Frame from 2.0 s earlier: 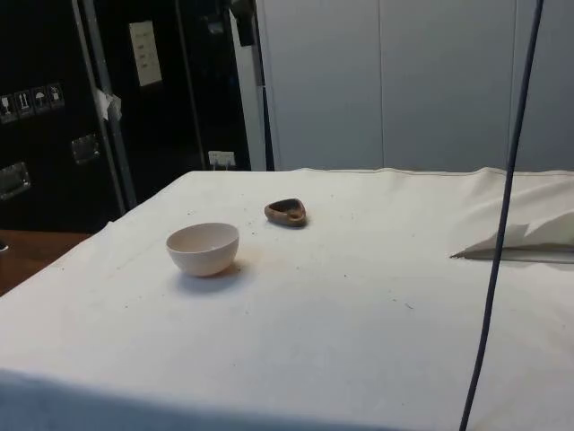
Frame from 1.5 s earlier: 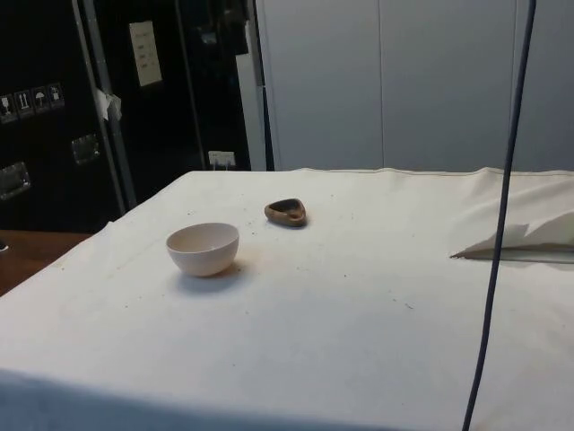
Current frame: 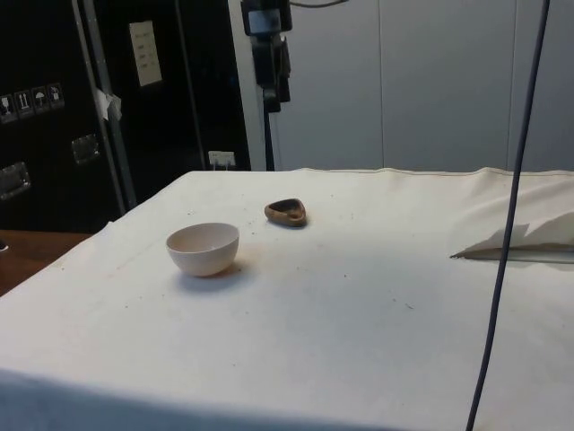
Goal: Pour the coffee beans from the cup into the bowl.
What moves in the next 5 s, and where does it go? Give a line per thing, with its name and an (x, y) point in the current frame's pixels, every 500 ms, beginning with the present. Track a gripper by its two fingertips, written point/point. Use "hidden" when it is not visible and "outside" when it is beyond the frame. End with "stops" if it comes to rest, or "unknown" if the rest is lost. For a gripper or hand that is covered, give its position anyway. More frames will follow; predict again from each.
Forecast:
black robot gripper: (273, 111)/(283, 101) (285, 129)/(292, 116) (286, 147)/(290, 132) (276, 166)/(281, 151) (278, 184)/(280, 168) (280, 193)/(280, 178) (281, 200)/(280, 185) (282, 207)/(281, 192) (285, 208)/(282, 194) (286, 209)/(283, 197) (285, 207)/(283, 201)

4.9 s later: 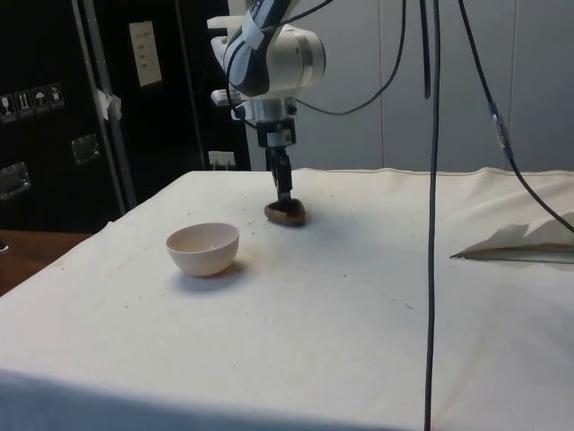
small brown wooden cup: (286, 213) (284, 212) (277, 207) (265, 196) (252, 185) (241, 178) (232, 174) (225, 163) (220, 155) (217, 153) (211, 154)
black robot gripper: (285, 207)/(283, 200) (285, 206)/(283, 202) (279, 202)/(279, 198) (269, 191)/(269, 188) (256, 180)/(257, 177) (245, 172)/(246, 169) (238, 169)/(239, 166) (230, 157)/(231, 154) (225, 149)/(227, 146) (221, 147)/(225, 143) (217, 148)/(221, 144)

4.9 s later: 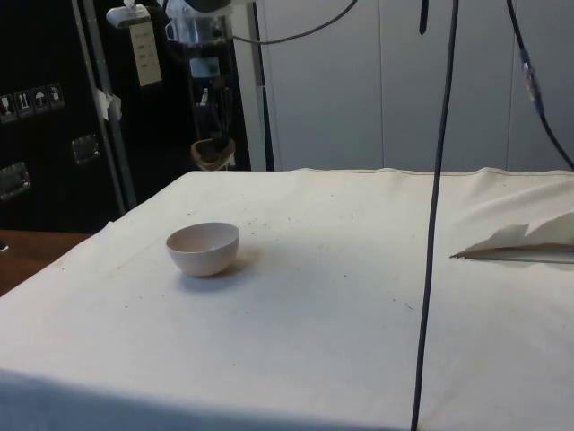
small brown wooden cup: (213, 154) (207, 158) (205, 162) (204, 166) (202, 170) (200, 169) (200, 169) (201, 171) (199, 171) (196, 166) (192, 159)
black robot gripper: (218, 147)/(222, 144) (213, 151)/(217, 147) (211, 154)/(215, 150) (210, 158)/(213, 154) (208, 161)/(211, 156) (205, 160)/(208, 156) (204, 160)/(206, 156) (203, 161)/(205, 157) (200, 161)/(202, 157) (197, 156)/(199, 152) (194, 149)/(196, 145)

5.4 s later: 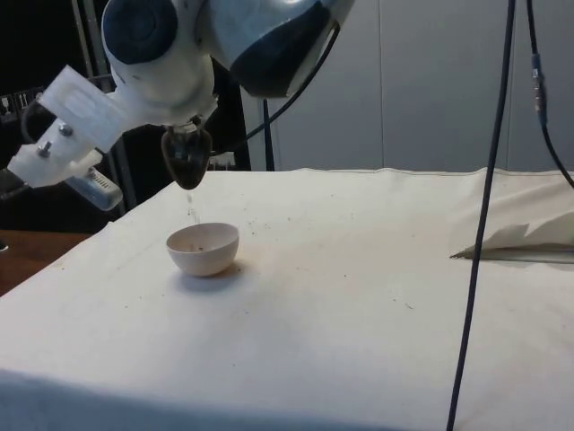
small brown wooden cup: (187, 156) (187, 154) (191, 150) (188, 149) (184, 147) (183, 145) (180, 142) (173, 140) stops
black robot gripper: (188, 146)/(190, 142) (189, 144)/(191, 139) (192, 141)/(194, 136) (190, 139)/(192, 134) (186, 137)/(188, 133) (185, 136)/(187, 131) (182, 132)/(184, 127) (175, 130)/(177, 125) stops

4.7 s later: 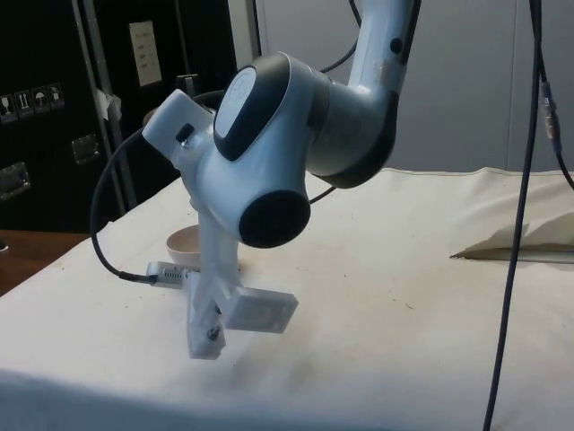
small brown wooden cup: (170, 137) (172, 137) (174, 137) (179, 136) (187, 136) (199, 131) (212, 126) (221, 122) (228, 121) (234, 119) (239, 121)
black robot gripper: (172, 127)/(174, 123) (174, 127)/(175, 123) (176, 127)/(178, 123) (181, 127)/(183, 122) (189, 126)/(191, 121) (202, 121)/(203, 117) (214, 117)/(216, 112) (224, 113)/(226, 109) (230, 112)/(232, 107) (236, 110)/(238, 105) (241, 112)/(243, 107)

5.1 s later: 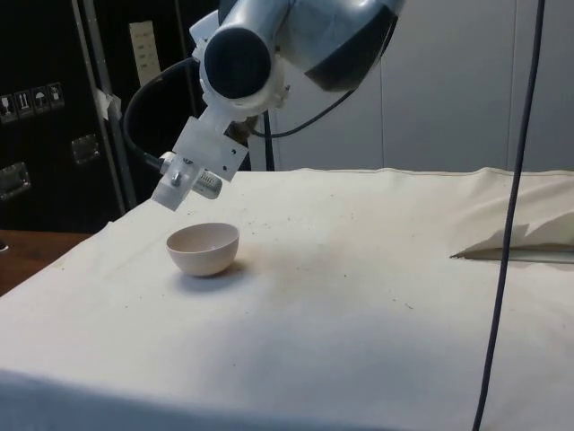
small brown wooden cup: (239, 121) (246, 126) (251, 132) (253, 140) (255, 146) (259, 153) (265, 160) (272, 165) (279, 172) (291, 180) (301, 184)
black robot gripper: (242, 112)/(244, 108) (248, 117)/(250, 112) (254, 123)/(256, 119) (256, 131)/(258, 126) (258, 137)/(260, 132) (261, 144)/(263, 139) (268, 151)/(270, 147) (275, 157)/(277, 153) (283, 164)/(285, 161) (295, 172)/(298, 168) (306, 177)/(309, 173)

